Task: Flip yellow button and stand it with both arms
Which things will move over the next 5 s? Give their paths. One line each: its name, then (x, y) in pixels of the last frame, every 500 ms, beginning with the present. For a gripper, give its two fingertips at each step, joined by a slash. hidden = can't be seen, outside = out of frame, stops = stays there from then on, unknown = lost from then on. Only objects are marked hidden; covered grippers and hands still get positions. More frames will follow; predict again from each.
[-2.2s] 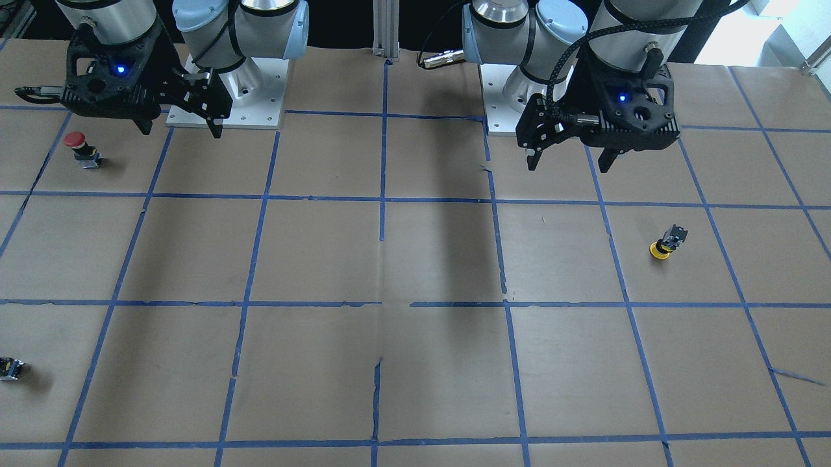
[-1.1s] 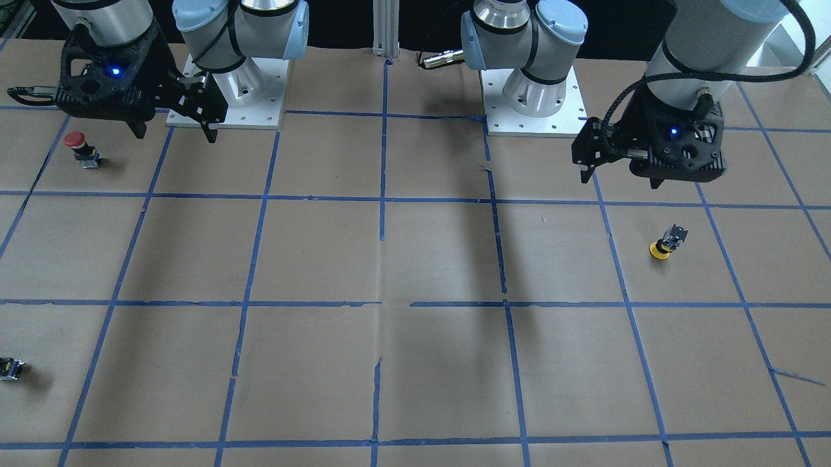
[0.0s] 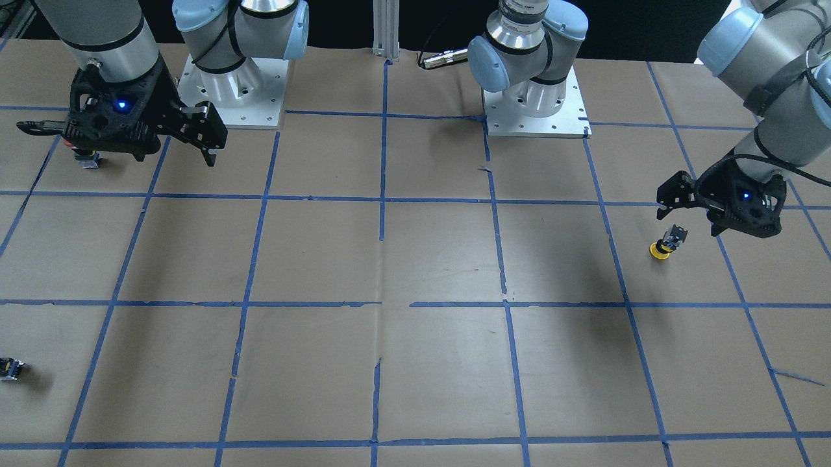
yellow push button: (669, 243) (669, 243) (669, 243) (668, 243) (666, 243) (658, 239) (621, 221) (534, 174) (446, 128) (364, 85) (357, 75)
robot's left gripper: (713, 243)/(665, 225) (710, 256)/(667, 233) (696, 252)/(657, 228) (693, 251)/(656, 230) (681, 245)/(660, 233) (672, 240)/(657, 232) (621, 213)/(609, 203) (527, 189)/(518, 177) (432, 139)/(424, 125) (378, 83)/(371, 62) (360, 67)/(354, 43)
robot's right gripper: (209, 160)/(145, 155) (208, 142)/(144, 137) (211, 130)/(147, 126) (219, 109)/(153, 108) (221, 113)/(155, 111) (224, 119)/(158, 116) (221, 120)/(156, 117) (220, 125)/(159, 115) (249, 133)/(205, 114) (267, 135)/(245, 111) (284, 116)/(278, 86)

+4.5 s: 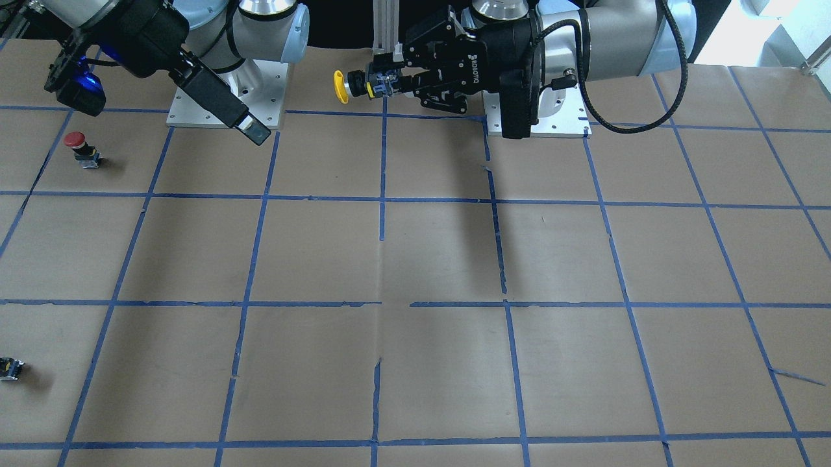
yellow push button: (365, 86) (358, 76) (350, 66) (346, 59) (346, 56) (344, 52) (342, 48) (339, 45) (300, 68) (220, 121) (140, 174)
robot's left gripper: (380, 86)/(373, 66) (360, 66)/(354, 43) (358, 66)/(353, 42) (358, 62)/(352, 38) (358, 59)/(352, 35) (357, 57)/(352, 32) (356, 53)/(351, 28) (359, 54)/(352, 18) (382, 82)/(364, 18) (434, 141)/(398, 98) (508, 173)/(458, 150)
robot's right gripper: (265, 136)/(242, 112) (284, 117)/(277, 88) (295, 98)/(291, 67) (312, 81)/(308, 50) (326, 73)/(320, 42) (330, 70)/(324, 42) (332, 62)/(329, 49) (330, 62)/(328, 49) (297, 85)/(294, 74) (199, 134)/(187, 127) (132, 186)/(111, 183)

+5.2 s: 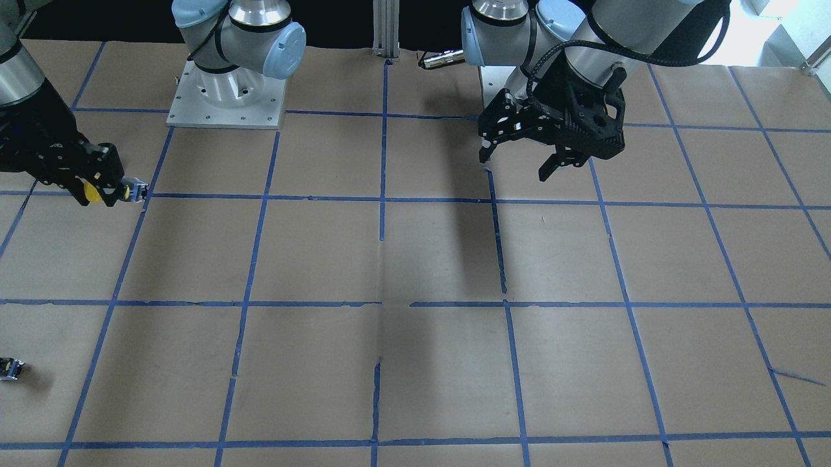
yellow push button: (114, 191) (74, 210) (39, 233) (22, 255) (34, 253) (46, 251) (51, 250) stops
robot's left gripper: (536, 177)/(482, 160) (588, 174)/(525, 170) (590, 170)/(527, 166) (592, 166)/(531, 157) (574, 168)/(516, 158) (576, 166)/(518, 159) (575, 166)/(518, 160) (577, 169)/(520, 165) (578, 165)/(520, 160) (583, 163)/(523, 158) (590, 165)/(529, 161)
robot's right gripper: (116, 202)/(92, 201) (74, 218)/(47, 220) (39, 244)/(12, 246) (24, 266)/outside (33, 262)/(7, 263) (49, 261)/(24, 262) (53, 259)/(26, 260) (59, 251)/(13, 252) (58, 238)/(3, 236) (50, 218)/outside (61, 191)/(2, 186)

